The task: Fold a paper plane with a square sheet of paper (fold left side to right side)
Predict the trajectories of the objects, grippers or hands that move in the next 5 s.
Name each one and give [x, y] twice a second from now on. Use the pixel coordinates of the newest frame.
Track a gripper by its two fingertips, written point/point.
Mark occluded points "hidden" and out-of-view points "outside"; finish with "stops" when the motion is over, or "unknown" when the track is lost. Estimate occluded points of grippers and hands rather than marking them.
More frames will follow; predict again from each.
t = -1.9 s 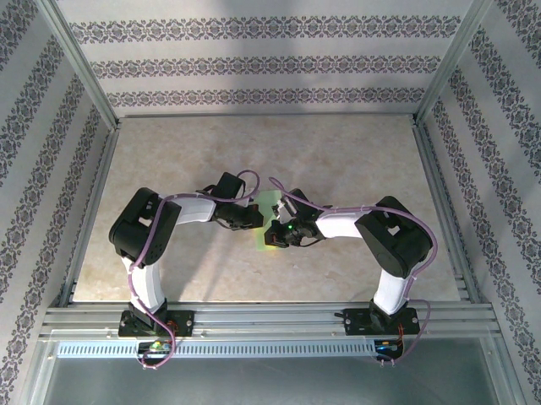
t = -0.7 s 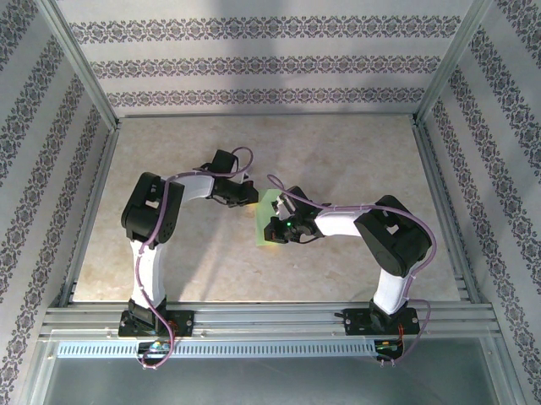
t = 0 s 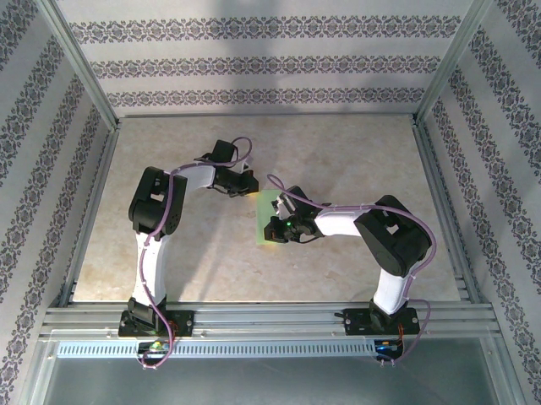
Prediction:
robot's left gripper: [258, 191]/[258, 191] [249, 183]/[249, 183] [250, 209]/[250, 209] [258, 215]/[258, 215] [258, 215]/[258, 215] [258, 215]/[258, 215] [258, 215]/[258, 215] [258, 215]/[258, 215] [258, 215]/[258, 215] [258, 216]/[259, 215] [248, 209]/[259, 209]
robot's right gripper: [265, 239]/[266, 239] [265, 241]/[266, 241] [265, 241]/[266, 241] [265, 241]/[265, 241] [271, 228]/[277, 230] [284, 240]/[293, 244] [283, 242]/[290, 245] [279, 236]/[286, 240] [279, 222]/[285, 227] [281, 214]/[284, 216] [283, 216]/[283, 216]

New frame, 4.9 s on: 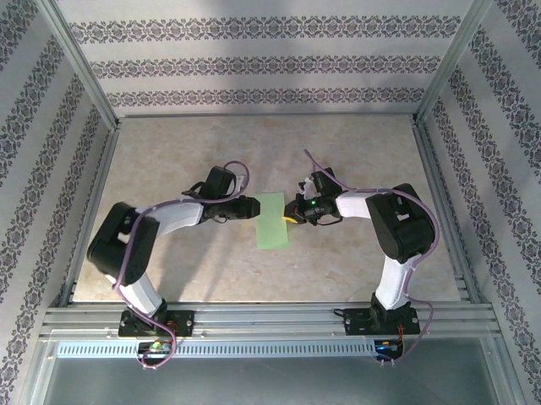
robot's left gripper: [250, 211]/[260, 211] [269, 229]/[282, 240] [276, 231]/[292, 252] [280, 234]/[285, 241] [284, 238]/[284, 239] [281, 234]/[281, 235] [278, 233]/[279, 233] [277, 233]/[277, 233] [274, 231]/[274, 231] [268, 230]/[269, 230] [265, 231]/[265, 231]
robot's right gripper: [283, 216]/[283, 216] [283, 215]/[283, 215] [283, 215]/[283, 215] [283, 215]/[283, 215] [286, 210]/[289, 212] [315, 197]/[317, 199] [293, 242]/[294, 242] [289, 247]/[290, 247] stops

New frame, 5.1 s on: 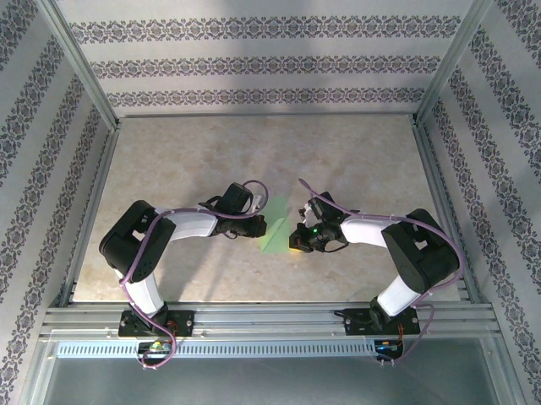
robot's left gripper: [265, 230]/[265, 230] [265, 231]/[265, 231] [265, 230]/[266, 230] [265, 229]/[265, 229] [265, 230]/[265, 230] [265, 230]/[265, 230] [265, 230]/[265, 230] [265, 230]/[265, 230] [265, 230]/[265, 230] [263, 228]/[267, 229] [252, 213]/[256, 213]
robot's right gripper: [289, 247]/[290, 248] [289, 247]/[289, 247] [289, 247]/[289, 247] [289, 247]/[289, 247] [289, 247]/[289, 247] [286, 234]/[286, 235] [272, 227]/[272, 227] [269, 228]/[269, 228] [272, 231]/[272, 231] stops

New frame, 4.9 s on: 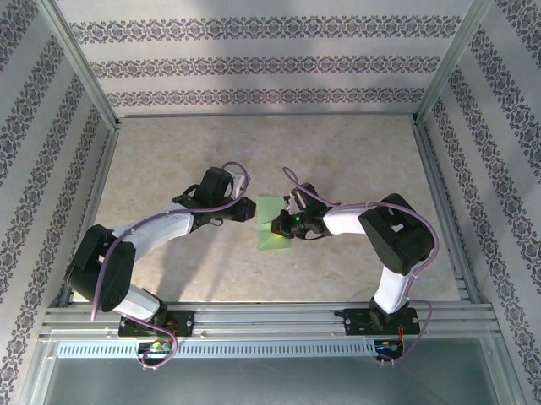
robot's left gripper: [251, 209]/[255, 210] [264, 238]/[266, 238] [267, 244]/[268, 244] [264, 249]/[266, 249] [265, 249]/[265, 249] [265, 249]/[265, 249] [265, 248]/[265, 248] stops
robot's right gripper: [272, 232]/[272, 232] [272, 232]/[272, 232] [272, 232]/[272, 232] [272, 232]/[272, 232] [272, 230]/[273, 231] [267, 236]/[267, 236] [271, 235]/[271, 235] [280, 229]/[280, 229] [297, 219]/[298, 219] [293, 214]/[293, 214] [284, 225]/[284, 225]

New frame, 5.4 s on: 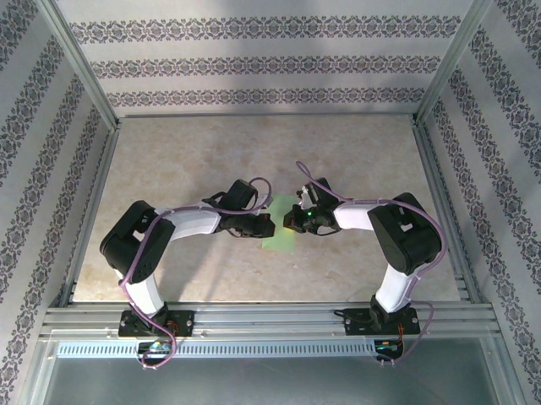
light green paper: [279, 223] [279, 223] [280, 222] [280, 222] [281, 222] [281, 222] [281, 222] [281, 222] [281, 220] [280, 220] [283, 208]
robot's left gripper: [274, 234]/[275, 234] [275, 238]/[275, 238] [271, 243]/[271, 243] [266, 249]/[266, 249] [258, 242]/[264, 242] [254, 222]/[266, 221] [262, 222]/[269, 222] [267, 222]/[268, 222] [265, 215]/[265, 215] stops
robot's right gripper: [284, 225]/[284, 226] [284, 226]/[284, 226] [285, 225]/[285, 226] [285, 226]/[286, 226] [284, 217]/[289, 219] [310, 199]/[325, 207] [322, 210]/[338, 221] [320, 214]/[334, 223] [306, 214]/[316, 220] [281, 211]/[290, 217] [280, 212]/[284, 214]

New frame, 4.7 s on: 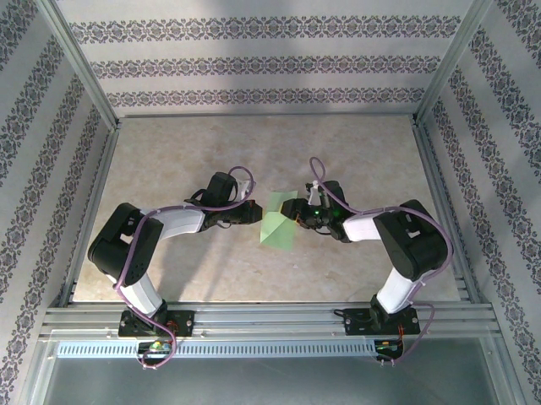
light green paper: [280, 220] [285, 200] [291, 180] [297, 160] [291, 158] [284, 162] [283, 165] hidden hidden [256, 198] [251, 212]
robot's left gripper: [264, 215]/[264, 215] [260, 214]/[265, 214] [237, 193]/[259, 196] [242, 175]/[254, 177] [266, 173]/[270, 175] [273, 174]/[275, 174] [273, 175]/[274, 175] [264, 178]/[265, 179] [255, 201]/[256, 202] [235, 202]/[235, 203] [234, 216]/[235, 217]
robot's right gripper: [280, 210]/[287, 215] [282, 213]/[283, 213] [290, 190]/[290, 190] [304, 161]/[304, 161] [298, 160]/[298, 160] [291, 161]/[291, 161] [292, 162]/[292, 161] [309, 174]/[313, 173] [335, 191]/[356, 192] [345, 200]/[374, 204] [352, 200]/[381, 208]

